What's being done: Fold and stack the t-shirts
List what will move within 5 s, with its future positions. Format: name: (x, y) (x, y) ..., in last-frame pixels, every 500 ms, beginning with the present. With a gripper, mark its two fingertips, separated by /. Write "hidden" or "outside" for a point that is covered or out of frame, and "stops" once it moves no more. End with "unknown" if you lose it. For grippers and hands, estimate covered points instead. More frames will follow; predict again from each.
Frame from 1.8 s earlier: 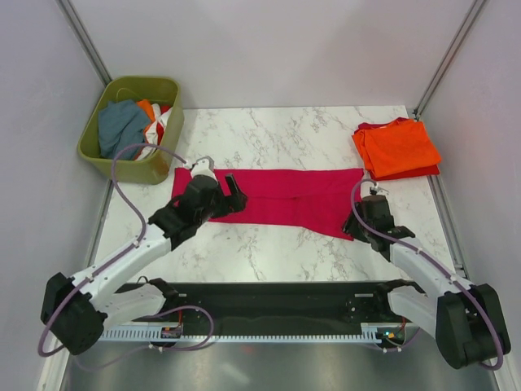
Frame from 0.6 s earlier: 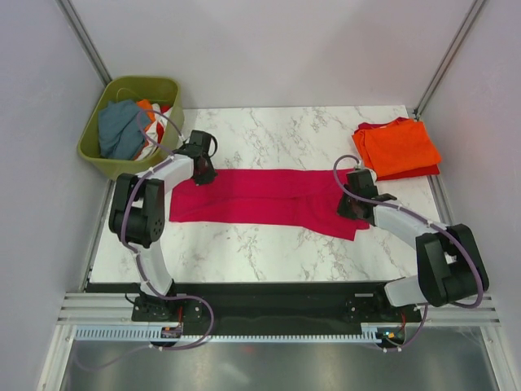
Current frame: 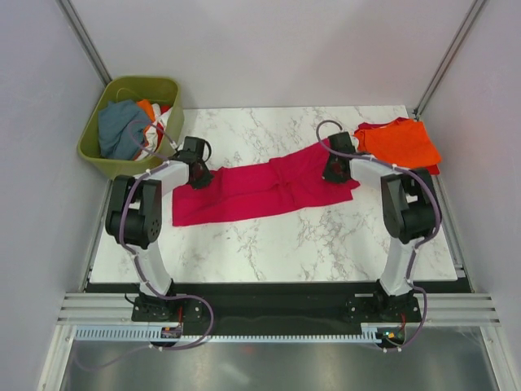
crimson t-shirt: (267, 187) (269, 191) (273, 194) (272, 195) (271, 199) (271, 200) (271, 198) (273, 194) (280, 191) stops
robot's left gripper: (208, 185)/(208, 185) (224, 218)/(224, 218) (247, 232)/(252, 230) (241, 217)/(249, 215) (242, 227)/(254, 225) (226, 227)/(240, 225) (223, 244)/(236, 243) (243, 246)/(252, 245) (264, 252)/(272, 251) (264, 253)/(274, 252) (256, 244)/(272, 244)
robot's right gripper: (328, 180)/(328, 180) (325, 148)/(325, 148) (312, 139)/(312, 139) (308, 142)/(308, 142) (312, 157)/(313, 158) (306, 166)/(309, 167) (303, 159)/(303, 159) (297, 147)/(297, 147) (291, 138)/(291, 138) (289, 135)/(290, 135) (282, 127)/(292, 129)

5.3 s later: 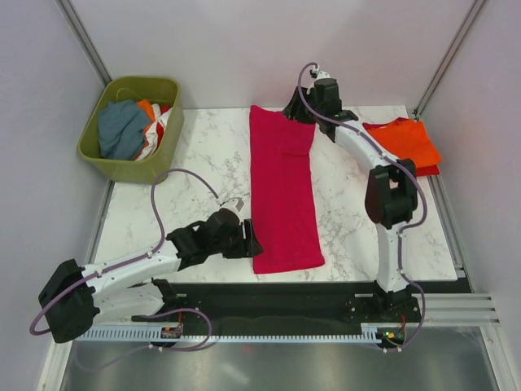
crimson t-shirt: (283, 191) (283, 191) (283, 191) (283, 191) (283, 191) (283, 191) (282, 183) (282, 167) (282, 160) stops
robot's left gripper: (247, 250)/(262, 249) (241, 260)/(254, 260) (244, 268)/(255, 267) (248, 268)/(256, 267) (253, 267)/(256, 267) (256, 265)/(256, 265) (255, 259)/(255, 259) (250, 206)/(250, 206) (248, 170)/(248, 170) (251, 159)/(251, 159) (244, 158)/(258, 147)
robot's right gripper: (284, 113)/(295, 115) (317, 202)/(326, 203) (318, 252)/(325, 253) (316, 264)/(318, 265) (312, 262)/(320, 263) (318, 259)/(322, 260) (314, 258)/(314, 258) (307, 203)/(307, 203) (311, 166)/(311, 166) (309, 159)/(309, 159) (301, 150)/(313, 156)

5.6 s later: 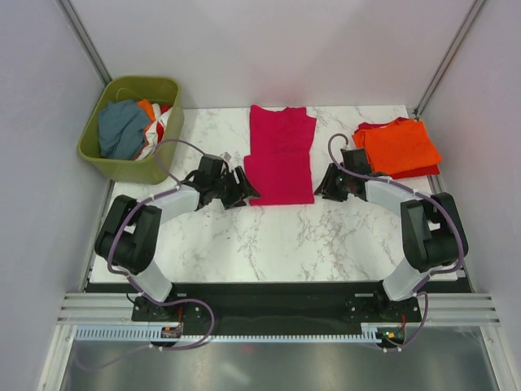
crimson t-shirt: (280, 156) (280, 156) (280, 156) (281, 163) (284, 185) (286, 195) (286, 185) (285, 179) stops
robot's left gripper: (245, 202)/(258, 195) (246, 208)/(257, 203) (253, 204)/(254, 204) (251, 206)/(251, 206) (257, 229)/(257, 229) (257, 234)/(257, 234) (253, 199)/(253, 199) (254, 162)/(254, 162) (250, 149)/(264, 137) (241, 167)/(259, 157) (245, 163)/(259, 155)
robot's right gripper: (316, 193)/(322, 196) (310, 199)/(316, 202) (310, 200)/(310, 200) (313, 201)/(313, 201) (324, 220)/(324, 220) (328, 220)/(328, 220) (326, 192)/(326, 192) (322, 160)/(322, 160) (305, 139)/(323, 149) (310, 148)/(326, 153) (311, 150)/(324, 154)

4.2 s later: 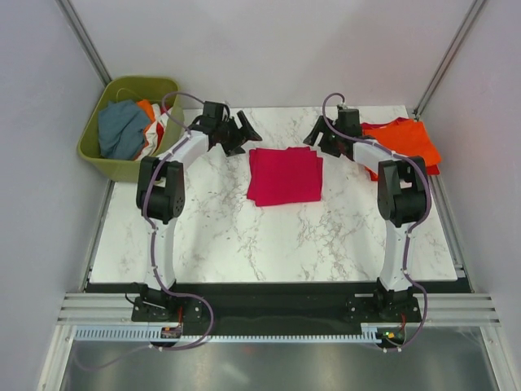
crimson t-shirt: (285, 177) (285, 177) (285, 177) (285, 176) (284, 174) (284, 173) (284, 173) (284, 173) (284, 173) (286, 172) (296, 167)
robot's left gripper: (246, 151)/(261, 140) (241, 165)/(258, 156) (246, 165)/(260, 157) (256, 161)/(256, 161) (256, 159)/(256, 159) (250, 160)/(259, 155) (249, 160)/(259, 154) (249, 161)/(260, 154) (252, 159)/(260, 155) (258, 158)/(258, 158) (265, 152)/(265, 152)
robot's right gripper: (306, 142)/(322, 149) (311, 147)/(325, 152) (315, 155)/(326, 160) (315, 153)/(324, 157) (309, 152)/(317, 157) (310, 152)/(321, 157) (313, 154)/(326, 159) (313, 152)/(324, 157) (306, 153)/(313, 155) (305, 156)/(305, 156) (318, 140)/(318, 140)

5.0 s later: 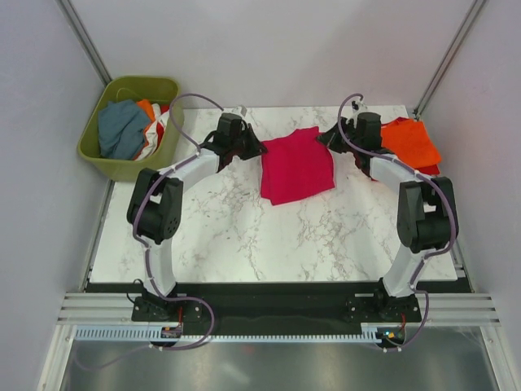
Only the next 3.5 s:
crimson t-shirt: (297, 166) (342, 152) (367, 150) (393, 147) (399, 141) (394, 145) stops
robot's left gripper: (266, 150)/(266, 150) (312, 138)/(312, 138) (377, 132)/(377, 132) (371, 134)/(371, 134) (352, 118)/(368, 111) (330, 127)/(349, 121) (291, 109)/(310, 101) (253, 141)/(276, 138)
robot's right gripper: (319, 139)/(319, 139) (374, 123)/(374, 123) (443, 111)/(443, 111) (431, 119)/(431, 119) (424, 98)/(432, 112) (418, 98)/(429, 114) (350, 95)/(368, 103) (327, 145)/(348, 148)

